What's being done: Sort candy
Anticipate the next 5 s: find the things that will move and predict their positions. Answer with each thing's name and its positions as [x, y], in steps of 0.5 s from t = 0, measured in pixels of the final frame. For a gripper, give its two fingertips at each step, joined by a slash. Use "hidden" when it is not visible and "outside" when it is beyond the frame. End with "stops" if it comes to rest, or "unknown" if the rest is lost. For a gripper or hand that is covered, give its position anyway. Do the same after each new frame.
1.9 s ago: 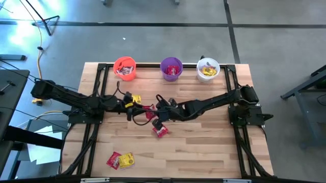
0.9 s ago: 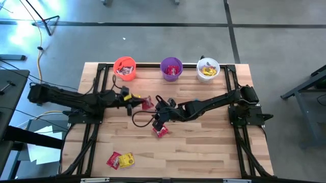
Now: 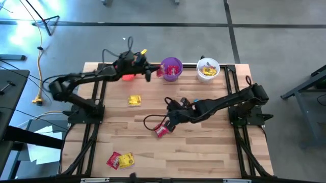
red candy packet: [161, 71] [168, 68] stops
yellow candy packet: [126, 161] [126, 161] [126, 161] [126, 161] [126, 161] [126, 161] [126, 161] [127, 161] [127, 161] [128, 158] [134, 144]
robot's left gripper: [159, 67]/[159, 67] [167, 64]/[167, 64] [166, 63]/[168, 64] [158, 71]/[158, 71] [140, 102]/[140, 102] [122, 127]/[122, 127] [116, 148]/[116, 148] [125, 152]/[125, 157] [129, 153]/[130, 158] [127, 155]/[127, 155] [131, 141]/[131, 141]
robot's right gripper: [168, 114]/[168, 113] [170, 114]/[170, 114] [170, 113]/[170, 113] [170, 113]/[170, 113] [165, 111]/[165, 111] [166, 113]/[166, 113] [169, 115]/[169, 115] [177, 121]/[177, 121] [179, 125]/[179, 125] [178, 122]/[178, 122] [177, 118]/[177, 118]

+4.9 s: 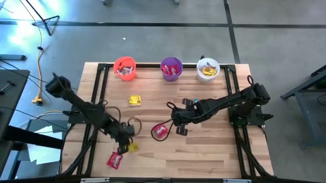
yellow candy packet: [132, 147] [139, 134] [141, 134] [143, 134] [142, 133] [141, 133] [140, 133] [140, 134] [141, 132] [146, 122] [146, 117]
robot's left gripper: [130, 145]/[130, 145] [135, 130]/[135, 130] [136, 128]/[136, 128] [137, 129]/[138, 131] [136, 132]/[136, 132] [135, 125]/[137, 127] [138, 129]/[139, 130] [140, 133]/[141, 133] [143, 129]/[143, 129] [145, 121]/[145, 121] [145, 116]/[145, 116]
robot's right gripper: [177, 118]/[177, 118] [162, 127]/[162, 127] [158, 129]/[158, 125] [158, 134]/[159, 129] [150, 138]/[150, 137] [147, 135]/[147, 135] [147, 132]/[147, 132] [147, 132]/[147, 132] [150, 128]/[150, 128] [148, 123]/[150, 118] [145, 121]/[147, 117]

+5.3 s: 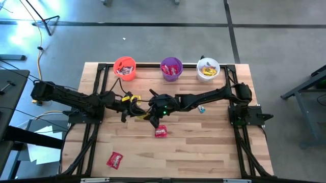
yellow candy packet: [144, 115] hidden hidden [206, 65] [206, 67] [206, 70] stops
robot's left gripper: [146, 114]/[146, 114] [147, 106]/[147, 107] [139, 85]/[139, 87] [137, 80]/[138, 83] [136, 79]/[137, 81] [137, 94]/[138, 96] [137, 102]/[137, 102] [141, 108]/[141, 108] [147, 115]/[150, 117] [155, 126]/[159, 128] [157, 130]/[159, 131]
robot's right gripper: [144, 119]/[145, 117] [143, 110]/[143, 110] [156, 85]/[156, 85] [195, 63]/[195, 63] [209, 68]/[210, 68] [204, 67]/[209, 65] [194, 70]/[194, 70] [189, 70]/[190, 70] stops

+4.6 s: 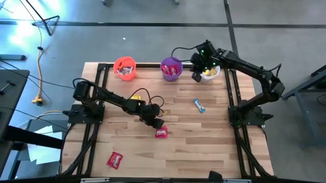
red candy packet: [161, 132] [162, 129] [164, 118] [166, 84] [166, 67] stops
robot's left gripper: [157, 127]/[161, 129] [157, 131]/[158, 131] [160, 115]/[160, 115] [164, 80]/[164, 80] [165, 63]/[165, 63] [166, 65]/[166, 65] [165, 59]/[167, 61] [160, 67]/[161, 69] [152, 76]/[154, 78] [152, 80]/[153, 81] [150, 83]/[152, 84]
robot's right gripper: [190, 71]/[190, 71] [191, 71]/[191, 71] [191, 70]/[191, 70] [189, 68]/[189, 68] [188, 65]/[188, 65] [188, 64]/[188, 64] [186, 71]/[186, 71] [189, 87]/[189, 87] [195, 103]/[197, 102] [197, 107]/[203, 104] [198, 107]/[200, 106]

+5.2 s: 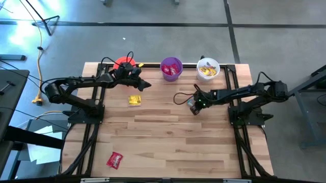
blue candy bar: [193, 105] [179, 93] [174, 90] [171, 89] [169, 85] [166, 76] [161, 66] [130, 67] [126, 69] stops
robot's left gripper: [150, 84]/[151, 85] [156, 88]/[157, 88] [164, 90]/[165, 91] [168, 88]/[169, 88] [168, 88]/[168, 88] [168, 84]/[168, 84] [160, 67]/[160, 67] [129, 66]/[129, 66] [120, 67]/[121, 67] [120, 67]/[124, 69] [125, 80]/[129, 83]
robot's right gripper: [194, 105]/[195, 105] [179, 90]/[179, 90] [174, 87]/[174, 87] [173, 87]/[173, 87] [171, 86]/[171, 86] [171, 84]/[172, 83] [173, 79]/[177, 74] [174, 78]/[177, 75] [175, 77]/[178, 75] stops

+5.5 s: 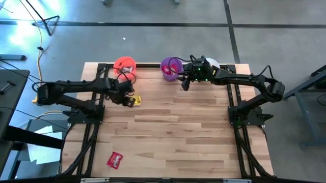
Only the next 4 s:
yellow candy packet: [134, 101] [134, 101] [134, 101] [149, 89] [159, 78] [167, 75] [170, 72] [172, 70] [193, 64]
robot's left gripper: [123, 103]/[127, 104] [126, 100]/[132, 100] [130, 101]/[133, 101] [147, 89]/[147, 89] [157, 77]/[157, 77] [165, 75]/[165, 75] [166, 75]/[166, 75] [164, 72]/[166, 74] [163, 70]/[164, 74]
robot's right gripper: [176, 78]/[178, 74] [176, 78]/[178, 75] [176, 78]/[178, 75] [174, 82]/[176, 79] [168, 82]/[171, 79] [168, 77]/[171, 75] [170, 75]/[170, 75] [173, 70]/[173, 70] [193, 64]/[193, 64]

